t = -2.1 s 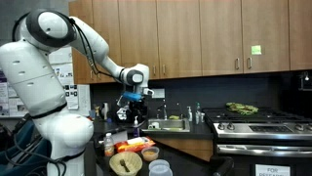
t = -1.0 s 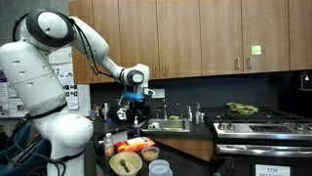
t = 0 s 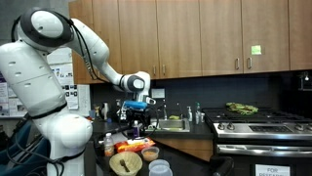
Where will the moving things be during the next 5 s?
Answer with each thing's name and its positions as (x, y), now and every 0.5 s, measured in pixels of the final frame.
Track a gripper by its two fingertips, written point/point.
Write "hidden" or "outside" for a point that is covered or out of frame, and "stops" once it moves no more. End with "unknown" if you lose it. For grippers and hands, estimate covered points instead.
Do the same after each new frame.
gripper: (143, 133)/(130, 130) (141, 140)/(127, 138) (141, 141)/(127, 140) (142, 140)/(128, 140) (142, 146)/(128, 146) (142, 151)/(128, 151) (143, 156)/(128, 155) (143, 159)/(128, 159) (143, 160)/(128, 160) (148, 156)/(134, 157) (151, 154)/(137, 155)

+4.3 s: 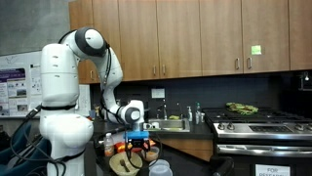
gripper: (145, 158)/(131, 158) (150, 155)/(136, 156) (151, 151)/(138, 153) (149, 145)/(135, 147) (139, 142)/(126, 143) (129, 140)/(116, 141) (123, 139)/(109, 140) (121, 140)/(108, 141) (125, 141)/(112, 143) (130, 143)/(118, 144) (138, 145)/(125, 146)

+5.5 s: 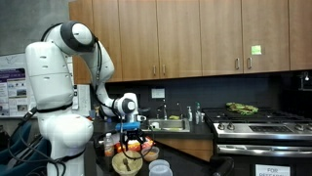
gripper: (141, 150)/(128, 150) (143, 154)/(129, 154) (142, 157)/(128, 156) (143, 156)/(130, 155) (143, 156)/(130, 155) (139, 158)/(125, 156) (137, 160)/(123, 157) (139, 157)/(126, 154) (137, 153)/(124, 150) (132, 149)/(118, 146) (132, 146)/(118, 143)

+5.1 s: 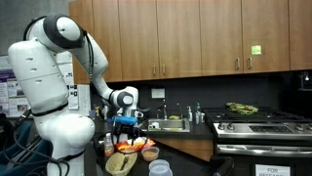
gripper: (132, 145)/(119, 143) (131, 145)/(118, 143) (129, 146)/(116, 144) (128, 146)/(116, 144) (129, 147)/(116, 144) (130, 151)/(117, 148) (127, 157)/(114, 154) (128, 161)/(114, 158) (128, 165)/(114, 163) (126, 169)/(115, 168) (123, 169)/(120, 169)

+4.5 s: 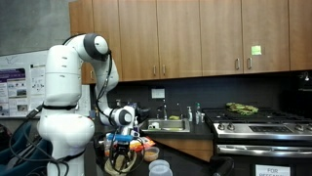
dark plastic fork: (123, 164) (123, 164) (122, 165) (120, 164) (117, 162) (119, 158) (123, 153) (128, 151) (131, 149) stops
gripper: (126, 169)/(114, 167) (124, 169)/(120, 168) (123, 168)/(120, 168) (121, 167)/(119, 167) (120, 162)/(117, 161) (121, 158)/(118, 157) (127, 153)/(124, 153) (131, 152)/(129, 152) (134, 149)/(132, 149) stops

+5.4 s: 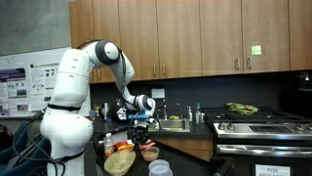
dark plastic fork: (135, 150) (136, 151) (139, 153) (140, 153) (141, 153) (142, 153) stops
gripper: (137, 151)/(134, 151) (138, 153)/(136, 153) (140, 154)/(138, 154) (142, 155)/(140, 155) (140, 154)/(138, 154) (141, 154)/(138, 153) (143, 153)/(136, 151) (136, 152)/(128, 148) (129, 153)/(123, 147) (125, 154)/(123, 146) (127, 150)/(128, 142)

